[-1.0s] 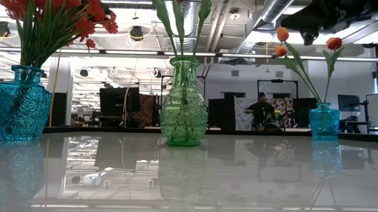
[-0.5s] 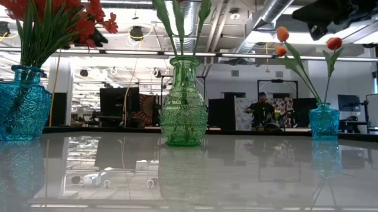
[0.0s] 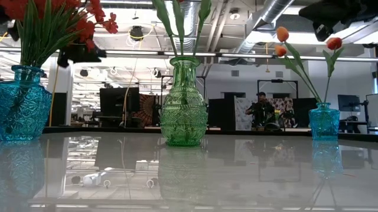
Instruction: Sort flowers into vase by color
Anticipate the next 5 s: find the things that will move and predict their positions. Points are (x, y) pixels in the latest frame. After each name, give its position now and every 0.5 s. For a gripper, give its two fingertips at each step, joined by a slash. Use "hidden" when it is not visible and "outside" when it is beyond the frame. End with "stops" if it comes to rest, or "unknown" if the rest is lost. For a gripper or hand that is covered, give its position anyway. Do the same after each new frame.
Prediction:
robot's left gripper: (102, 59)/(106, 56) (97, 79)/(102, 75) (99, 88)/(102, 83) (102, 87)/(106, 81) (103, 86)/(107, 81) (111, 77)/(112, 72) (107, 79)/(110, 74) (104, 85)/(107, 83) stops
robot's right gripper: (299, 14)/(299, 14) (311, 15)/(311, 15) (312, 25)/(312, 25) (307, 38)/(307, 38) (305, 44)/(304, 44) (305, 54)/(305, 54) (298, 57)/(298, 58) stops

